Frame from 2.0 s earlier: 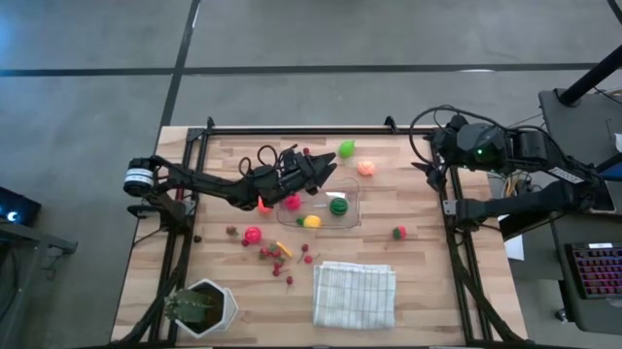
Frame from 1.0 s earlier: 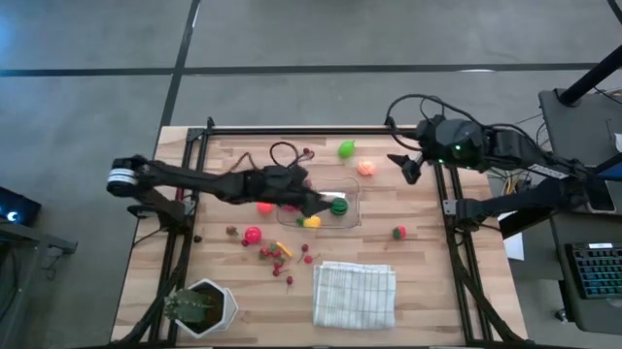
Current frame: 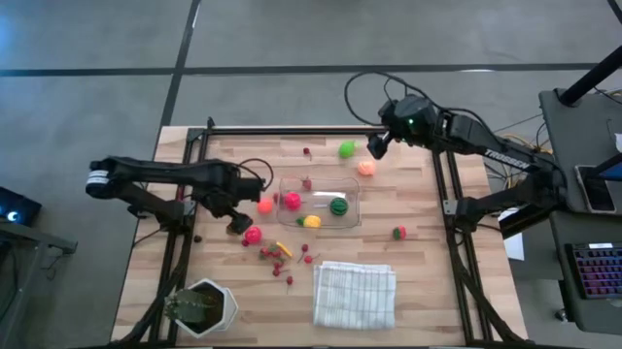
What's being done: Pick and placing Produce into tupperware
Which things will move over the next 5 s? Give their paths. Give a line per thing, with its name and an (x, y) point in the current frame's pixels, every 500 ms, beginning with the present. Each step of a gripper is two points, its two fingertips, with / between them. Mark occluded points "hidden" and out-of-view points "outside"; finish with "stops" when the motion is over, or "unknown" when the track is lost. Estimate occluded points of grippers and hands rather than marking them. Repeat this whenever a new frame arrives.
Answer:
robot's left gripper: (219, 214)/(234, 227) (198, 225)/(211, 242) (207, 233)/(212, 252) (198, 233)/(203, 253) (206, 237)/(215, 255) (204, 245)/(225, 248) (199, 254)/(215, 241) (199, 246)/(217, 236) (196, 237)/(216, 241) (206, 239)/(219, 254) (193, 243)/(202, 257)

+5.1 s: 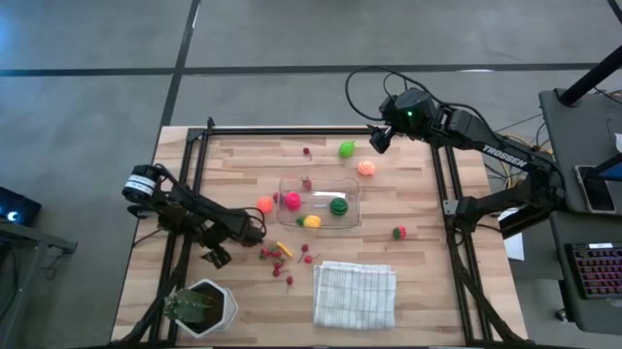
dark blackberry: (197, 238) (197, 238) (197, 238) (197, 238) (197, 238) hidden hidden hidden hidden (318, 204) (320, 204)
green toy watermelon: (338, 207) (338, 207) (338, 207) (338, 207) (338, 207) (339, 206) (345, 205) (352, 205) (351, 205) (346, 205) (345, 205)
robot's left gripper: (193, 244)/(200, 256) (196, 238)/(201, 247) (197, 234)/(201, 244) (197, 234)/(200, 244) (197, 237)/(198, 242) (215, 231)/(216, 237) (258, 213)/(261, 219) (313, 195)/(315, 201) (317, 186)/(322, 198) (276, 198)/(288, 208) (276, 198)/(288, 208)
robot's right gripper: (368, 126)/(384, 107) (368, 126)/(384, 107) (368, 126)/(385, 108) (369, 128)/(385, 110) (369, 128)/(385, 110) (369, 128)/(385, 110) (369, 130)/(386, 112) (372, 136)/(388, 118) (375, 139)/(391, 121) (362, 120)/(379, 103) (363, 121)/(380, 103)

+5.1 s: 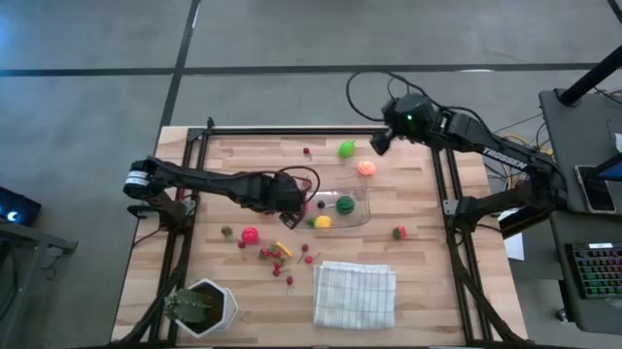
robot's left gripper: (278, 195)/(290, 205) (294, 178)/(305, 189) (293, 178)/(304, 189) (294, 184)/(304, 196) (294, 194)/(303, 207) (292, 201)/(301, 214) (292, 201)/(301, 214) (291, 202)/(299, 215) (301, 205)/(311, 217) (305, 222)/(315, 233) (291, 224)/(301, 236)
robot's right gripper: (371, 130)/(387, 113) (404, 184)/(412, 166) (418, 225)/(416, 211) (404, 214)/(408, 210) (407, 205)/(396, 181) (406, 237)/(394, 217) (403, 238)/(405, 218) (400, 244)/(404, 225) (389, 242)/(392, 222) (393, 249)/(396, 230) (396, 238)/(403, 219)

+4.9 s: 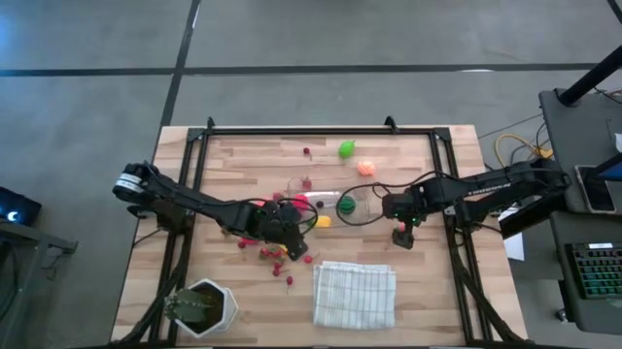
clear plastic tupperware: (328, 203) (327, 216) (326, 216) (326, 216) (326, 216) (326, 216) (326, 216) (326, 216) (326, 216) (333, 217) (340, 217)
dark blackberry: (320, 205) (312, 213) (312, 213) (312, 214) (312, 214) (312, 214) (312, 214) (312, 214) (312, 214) (319, 215) (326, 216)
large toy strawberry: (399, 233) (399, 233) hidden hidden hidden hidden hidden hidden (328, 233) (336, 233) (344, 234)
green toy watermelon: (346, 205) (338, 227) (333, 234) (338, 224) (349, 223) (348, 220) (344, 216) (344, 215) (347, 216) (355, 217) (363, 218)
yellow toy pineapple: (320, 222) (313, 232) (312, 232) (312, 231) (312, 231) (312, 231) (312, 232) (312, 231) (311, 231) (317, 233) (323, 235)
pink-red toy pomegranate: (300, 203) (300, 209) (299, 209) hidden hidden hidden (299, 209) (299, 209) (299, 209) (306, 211) (313, 213)
robot's left gripper: (293, 225)/(302, 236) (294, 222)/(303, 235) (306, 218)/(314, 232) (311, 222)/(318, 236) (311, 222)/(319, 236) (301, 232)/(309, 246) (283, 250)/(293, 262) (265, 232)/(279, 239) (259, 210)/(272, 216) (289, 209)/(300, 217) (289, 246)/(295, 260)
robot's right gripper: (395, 238)/(400, 218) (399, 244)/(407, 225) (398, 242)/(406, 222) (397, 245)/(402, 226) (398, 243)/(402, 230) (394, 241)/(399, 230) (356, 213)/(361, 203) (335, 217)/(342, 198) (345, 197)/(357, 177) (349, 193)/(361, 174) (359, 197)/(371, 177)

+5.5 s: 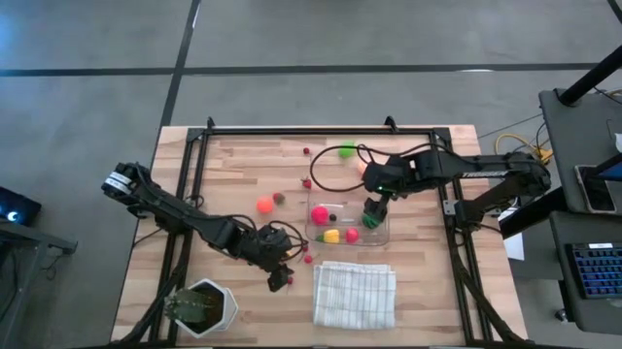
red cherry with stem: (290, 281) (290, 281) hidden hidden hidden hidden hidden (306, 240) (327, 210) (333, 220) (337, 227)
robot's left gripper: (288, 258)/(293, 272) (287, 263)/(289, 279) (293, 277)/(292, 294) (292, 275)/(291, 291) (291, 271)/(291, 287) (291, 275)/(291, 283) (292, 278)/(291, 280) (306, 236)/(306, 239) (327, 205)/(329, 210) (328, 202)/(334, 210) (324, 210)/(329, 218)
robot's right gripper: (366, 204)/(377, 183) (372, 215)/(382, 194) (377, 214)/(387, 194) (381, 216)/(393, 197) (383, 217)/(395, 198) (383, 217)/(394, 198) (382, 217)/(394, 198) (378, 215)/(390, 196) (384, 202)/(399, 186) (387, 179)/(406, 168) (375, 170)/(391, 156)

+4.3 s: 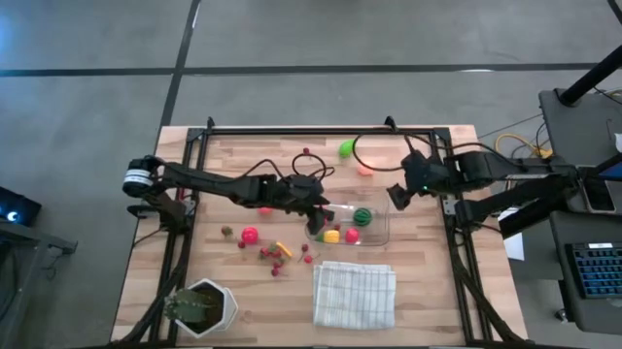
red cherry with stem: (330, 216) (337, 227) (337, 227) (337, 227) (337, 227) (337, 227) (337, 227) (337, 227) (335, 223) (329, 213) (325, 206)
toy peach: (366, 168) (366, 168) (366, 168) (367, 168) (368, 168) (368, 167) (369, 166) (369, 165) (363, 173) (348, 195) (336, 212)
robot's left gripper: (329, 203)/(334, 212) (327, 207)/(333, 215) (316, 212)/(322, 221) (305, 206)/(310, 216) (300, 205)/(306, 215) (299, 206)/(305, 215) (299, 206)/(305, 215) (299, 206)/(305, 215) (299, 206)/(305, 215) (301, 205)/(307, 214) (268, 203)/(277, 210)
robot's right gripper: (387, 189)/(404, 176) (381, 168)/(399, 155) (360, 173)/(375, 160) (357, 175)/(372, 164) (357, 171)/(372, 160) (359, 172)/(374, 162) (360, 172)/(374, 163) (361, 171)/(373, 164) (357, 172)/(367, 165) (356, 212)/(362, 199) (362, 189)/(374, 174)

